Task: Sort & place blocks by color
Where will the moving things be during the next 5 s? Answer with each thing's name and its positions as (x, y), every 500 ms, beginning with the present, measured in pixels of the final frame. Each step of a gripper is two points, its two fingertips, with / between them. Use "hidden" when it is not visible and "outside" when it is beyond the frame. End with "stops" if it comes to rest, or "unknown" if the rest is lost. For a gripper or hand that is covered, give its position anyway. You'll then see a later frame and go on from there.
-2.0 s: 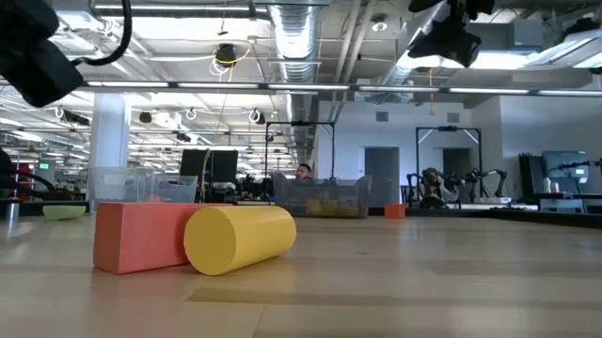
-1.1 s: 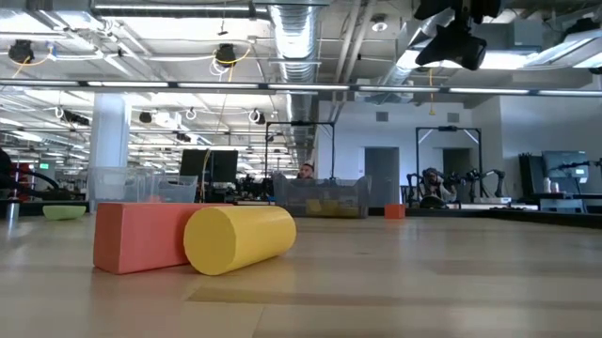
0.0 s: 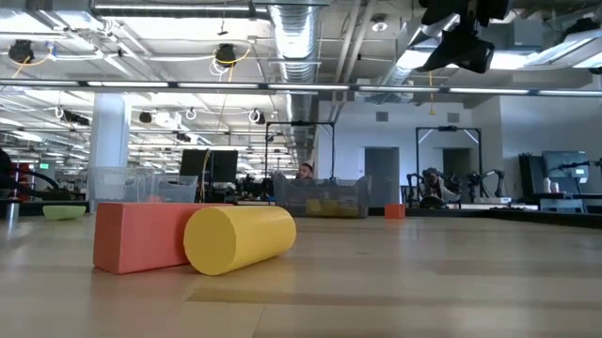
green block: hidden (127, 38) (259, 24) hidden hidden hidden hidden hidden hidden hidden hidden
robot's left gripper: outside (72, 63)/(77, 33) (279, 22)/outside (394, 60)/(399, 37) outside outside outside outside outside (380, 114)/(390, 102) (264, 86)/(260, 76)
robot's right gripper: (423, 23)/(425, 68) outside/(421, 34) outside outside outside outside/(475, 2) outside/(476, 3) outside/(476, 3) outside/(476, 2) outside/(470, 8) outside/(447, 21)

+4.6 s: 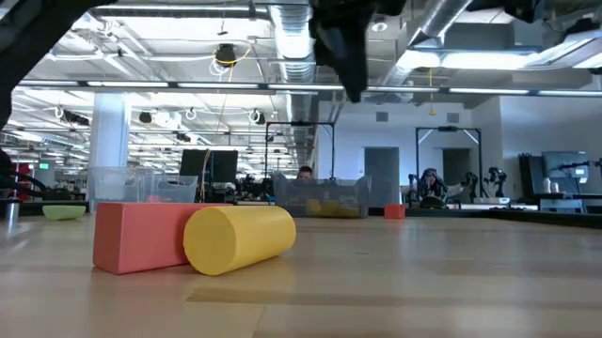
yellow cylinder: (240, 239) (240, 239) (240, 239) (240, 239) (240, 239) (240, 239) (243, 239) (261, 239) (264, 236) (283, 196) (303, 157)
robot's left gripper: (355, 102)/(360, 92) (235, 85)/(227, 74) (122, 127)/(85, 116) (80, 123)/(23, 88) (94, 125)/(71, 93) (110, 125)/(89, 99) (112, 125)/(89, 99) (106, 127)/(83, 103) (109, 127)/(85, 103) (109, 127)/(86, 104) (123, 122)/(106, 98)
robot's right gripper: outside/(468, 10) outside/(437, 19) outside/(361, 30) outside/(285, 11) (357, 103)/(254, 122) (290, 116)/(208, 127) (280, 198)/(222, 196) (311, 222)/(250, 220) (339, 262)/(288, 253) (319, 241)/(301, 243) (350, 125)/(343, 134)

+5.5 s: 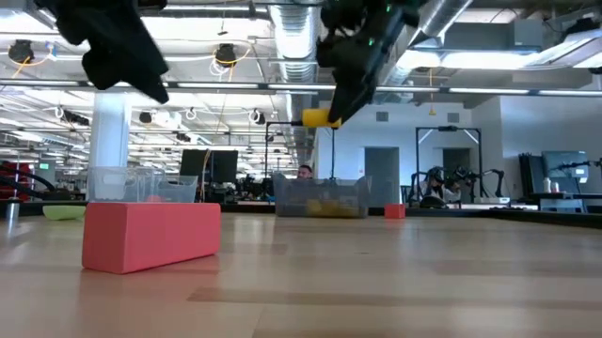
yellow cylinder: (322, 117) (321, 149) (320, 180) (321, 201) (314, 207) stops
red rectangular block: (150, 237) (150, 237) (150, 237) (150, 237) (150, 237) (150, 237) (150, 237) (153, 237) (156, 237) (158, 237) (167, 176)
robot's left gripper: (166, 101)/(165, 77) (195, 77)/(203, 47) (191, 79)/(198, 48) (191, 79)/(194, 49) (176, 87)/(171, 56) (120, 124)/(111, 78) (93, 169)/(100, 144) (43, 132)/(62, 72) (140, 206)/(193, 180) (141, 266)/(198, 267) (145, 235)/(158, 236)
robot's right gripper: (329, 122)/(332, 125) (331, 177)/(336, 179) (324, 176)/(330, 178) (326, 164)/(337, 168) (349, 95)/(357, 107) outside/(392, 21) outside outside outside outside outside

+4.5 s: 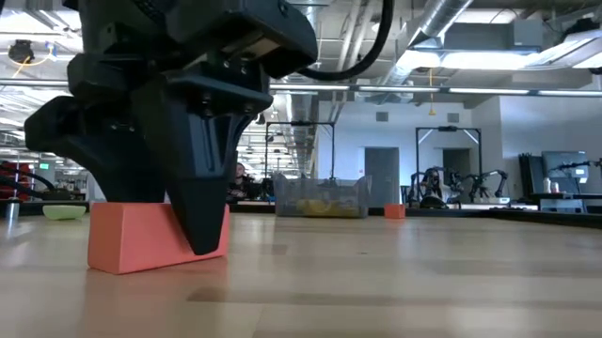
red rectangular block: (158, 237) (167, 176) (174, 91) (163, 88) (148, 132) (157, 167) (165, 197) (174, 204) stops
robot's left gripper: (141, 266)/(198, 267) (145, 235)/(158, 236) (176, 88)/(183, 87) (149, 87)/(153, 88) (147, 139)/(152, 139) (148, 176)/(155, 177) (159, 169)/(174, 170) (179, 150)/(195, 146) (198, 114)/(214, 104) (197, 104)/(213, 93) (194, 104)/(210, 93)
robot's right gripper: outside outside outside outside outside outside/(406, 20) outside/(404, 21) (407, 40)/(409, 56) (395, 114)/(411, 121) (388, 175)/(409, 179) (386, 194)/(408, 197)

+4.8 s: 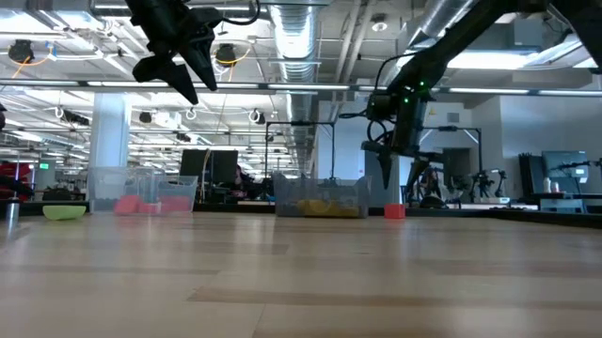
red arch block: (395, 211) (395, 211) (395, 211) (396, 211) (401, 211) (406, 210) (405, 211) (404, 211) (403, 211) (402, 211) (380, 148)
robot's right gripper: (384, 187)/(406, 191) (390, 197)/(411, 200) (390, 196)/(412, 200) (386, 196)/(407, 200) (395, 213)/(418, 217) (403, 216)/(415, 218) (411, 209)/(423, 209) (402, 203)/(421, 204) (398, 193)/(411, 197) (402, 213)/(410, 215) (408, 170)/(410, 171)

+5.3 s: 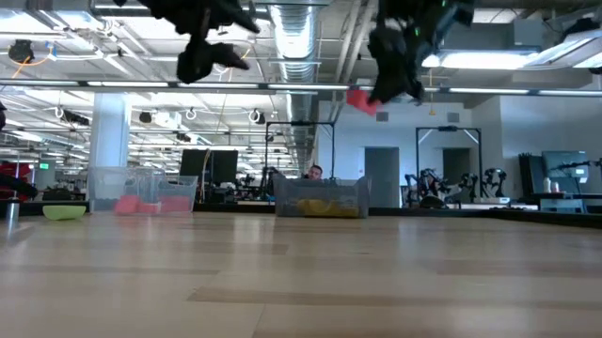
red arch block: (363, 100) (322, 82) (293, 74) (290, 81) (293, 86) (293, 88) (270, 102) (182, 143) (142, 189) (137, 204) (137, 204)
robot's left gripper: (246, 69)/(256, 39) (270, 55)/(279, 21) (278, 101)/(297, 57) (281, 109)/(299, 71) (289, 94)/(297, 76) (290, 94)/(296, 80) (283, 111)/(289, 99) (167, 141)/(177, 138) (136, 161)/(153, 160) (133, 158)/(158, 154) (117, 138)/(125, 126)
robot's right gripper: (368, 106)/(369, 107) (322, 64)/(323, 67) (293, 81)/(294, 83) (298, 87)/(299, 90) (300, 92)/(302, 95) (298, 89)/(302, 96) (315, 31)/(324, 57) (344, 22)/(352, 47) (332, 54)/(341, 76) stops

